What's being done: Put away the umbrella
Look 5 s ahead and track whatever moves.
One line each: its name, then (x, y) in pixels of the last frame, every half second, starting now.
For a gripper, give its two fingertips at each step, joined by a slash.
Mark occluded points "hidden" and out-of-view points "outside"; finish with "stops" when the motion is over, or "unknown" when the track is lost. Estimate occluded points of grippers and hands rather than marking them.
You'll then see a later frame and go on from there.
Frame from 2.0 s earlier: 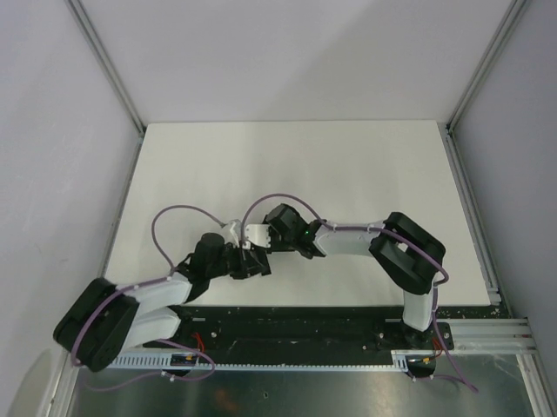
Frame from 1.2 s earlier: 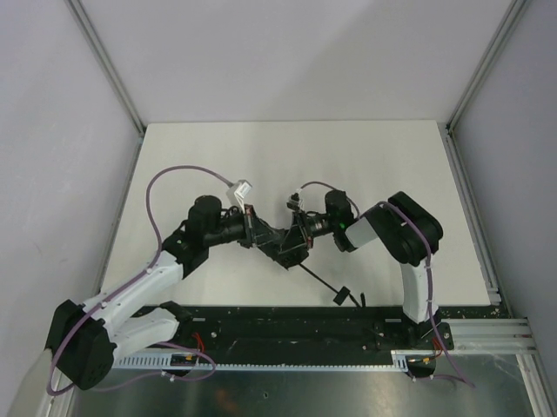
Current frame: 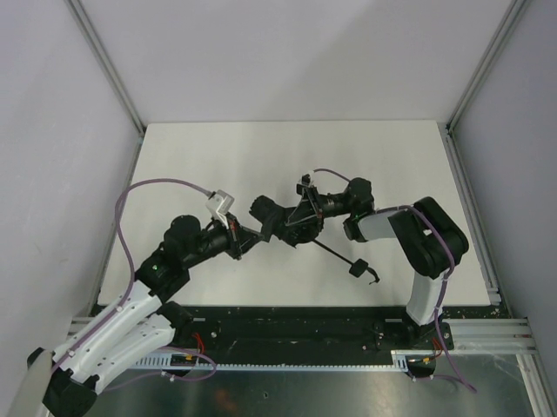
black folding umbrella: (295, 229) (292, 227) (286, 225) (273, 226) (276, 224) (282, 221) (283, 214) (284, 218) (280, 227) (269, 215) (256, 192)
robot's left gripper: (263, 236)/(263, 236) (260, 230)/(260, 230) (259, 222)/(259, 222) (259, 211)/(259, 211) (245, 208)/(267, 208) (231, 217)/(252, 218) (248, 203)/(262, 195) (262, 196)/(273, 194) (269, 202)/(281, 201) (272, 193)/(277, 196) (257, 160)/(266, 168)
robot's right gripper: (285, 223)/(285, 228) (280, 220)/(280, 225) (273, 219)/(273, 224) (261, 219)/(260, 224) (267, 221)/(266, 225) (278, 214)/(277, 218) (277, 214)/(277, 213) (275, 230)/(277, 229) (271, 235)/(272, 232) (273, 236)/(282, 220) (320, 198)/(346, 186)

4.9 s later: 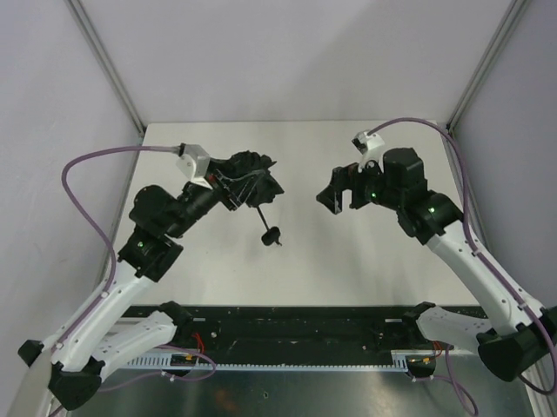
black folding umbrella: (254, 185) (269, 252) (269, 259) (295, 252) (297, 252) (279, 249) (261, 254) (258, 248) (331, 179) (369, 153) (369, 154)
robot's left gripper: (254, 161)/(263, 168) (274, 233)/(282, 240) (270, 239)/(277, 244) (295, 233)/(300, 233) (299, 237)/(311, 231) (256, 228)/(271, 222) (217, 219)/(236, 211) (215, 211)/(234, 208) (218, 210)/(237, 207) (225, 212)/(242, 209) (241, 216)/(260, 215)
robot's right gripper: (318, 197)/(343, 185) (325, 229)/(350, 217) (324, 229)/(348, 217) (323, 248)/(343, 236) (302, 278)/(324, 273) (275, 257)/(303, 252) (264, 265)/(283, 244) (263, 257)/(277, 240) (337, 186)/(354, 187) (353, 166)/(379, 167) (365, 161)/(398, 162)

